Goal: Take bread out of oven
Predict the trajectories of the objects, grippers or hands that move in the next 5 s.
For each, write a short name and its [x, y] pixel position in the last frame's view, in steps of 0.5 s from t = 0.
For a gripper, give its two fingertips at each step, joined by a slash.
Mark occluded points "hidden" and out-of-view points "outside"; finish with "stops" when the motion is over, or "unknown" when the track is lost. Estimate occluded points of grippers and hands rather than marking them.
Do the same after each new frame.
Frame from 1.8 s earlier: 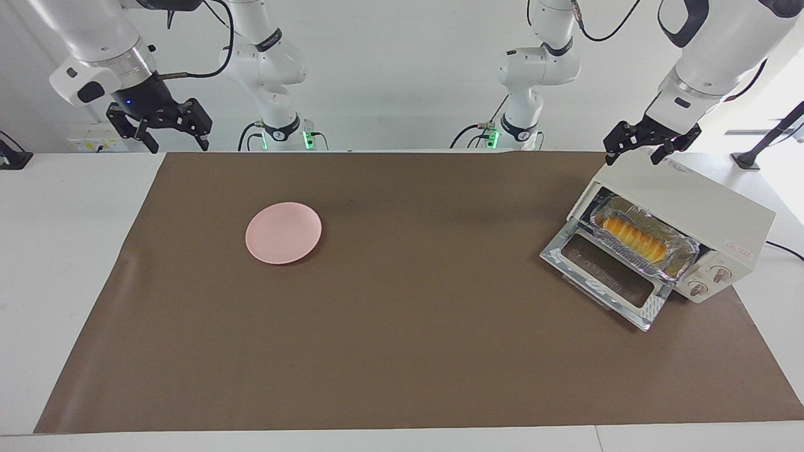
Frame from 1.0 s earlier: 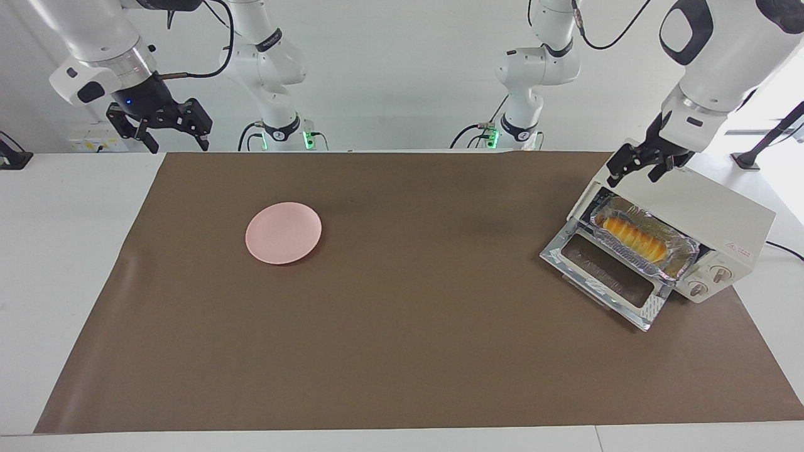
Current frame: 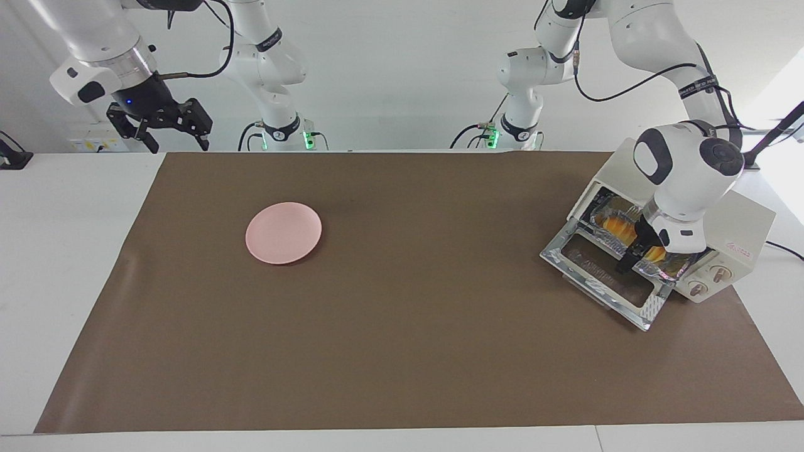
foil tray: [641, 239] [639, 242] [586, 255] [501, 260] [448, 258] stops
yellow bread loaf: [633, 237] [631, 242] [581, 256] [497, 262] [444, 261] stops
robot's left gripper: [623, 272]/[640, 250] [614, 268]/[620, 262] [534, 274]/[535, 274] [442, 260]/[443, 260] [423, 267]/[438, 266] [539, 252]/[573, 241] [603, 178]/[641, 170] [590, 171]/[629, 166] stops
robot's right gripper: [157, 150]/[204, 148] [157, 150]/[204, 148] [157, 150]/[204, 148] [157, 150]/[204, 148] [157, 150]/[204, 148] [154, 148]/[201, 146] [209, 165]/[255, 161] [335, 237]/[374, 236] [395, 278]/[432, 277] [404, 287]/[438, 284] [421, 291]/[429, 291]

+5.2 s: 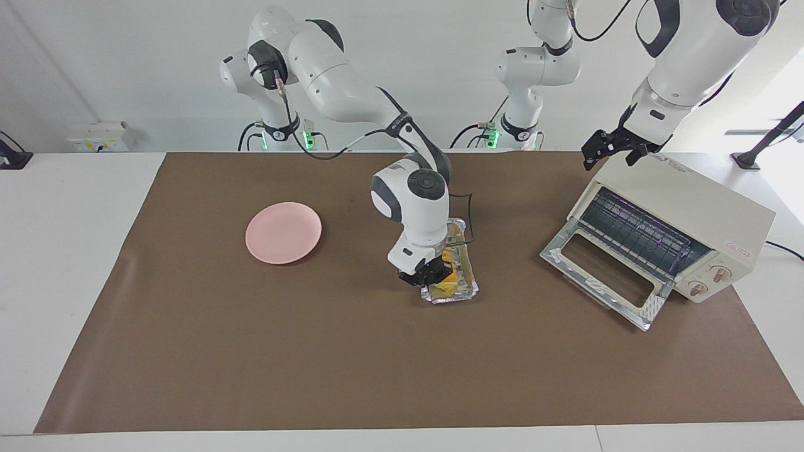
foil tray: [446, 260] [407, 269] [320, 288] [285, 297] [272, 302] [260, 306] stops
yellow bread loaf: [442, 264] [404, 271] [320, 289] [287, 298] [275, 303] [263, 308] [260, 309] [256, 289] [260, 243] [282, 218] [286, 223]
robot's right gripper: [424, 292]/[425, 292] [379, 299]/[379, 299] [269, 327]/[270, 327] [230, 347]/[231, 347] [220, 326]/[245, 325] [233, 322]/[273, 317] [243, 322]/[273, 318] [253, 306]/[260, 305] [255, 246]/[260, 246] [282, 224]/[286, 224] [284, 230]/[289, 229]

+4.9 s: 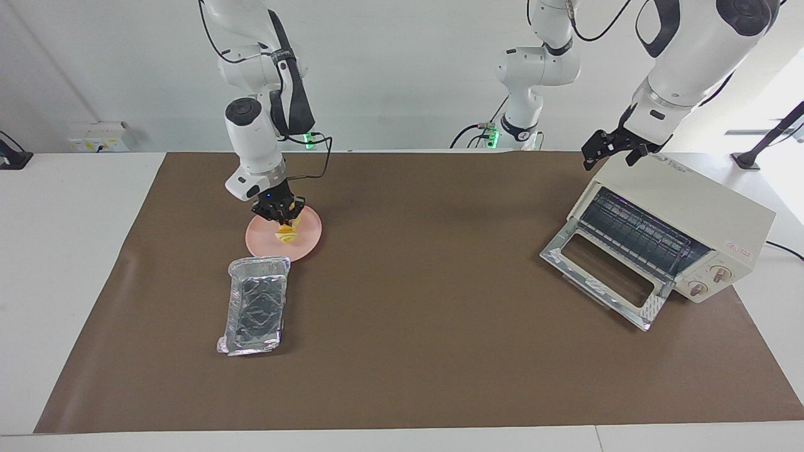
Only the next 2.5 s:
robot's right gripper: [285, 229]/[289, 229] [273, 228]/[296, 227] [236, 214]/[274, 213] [192, 155]/[238, 153] [176, 147]/[223, 145] [172, 156]/[219, 154]

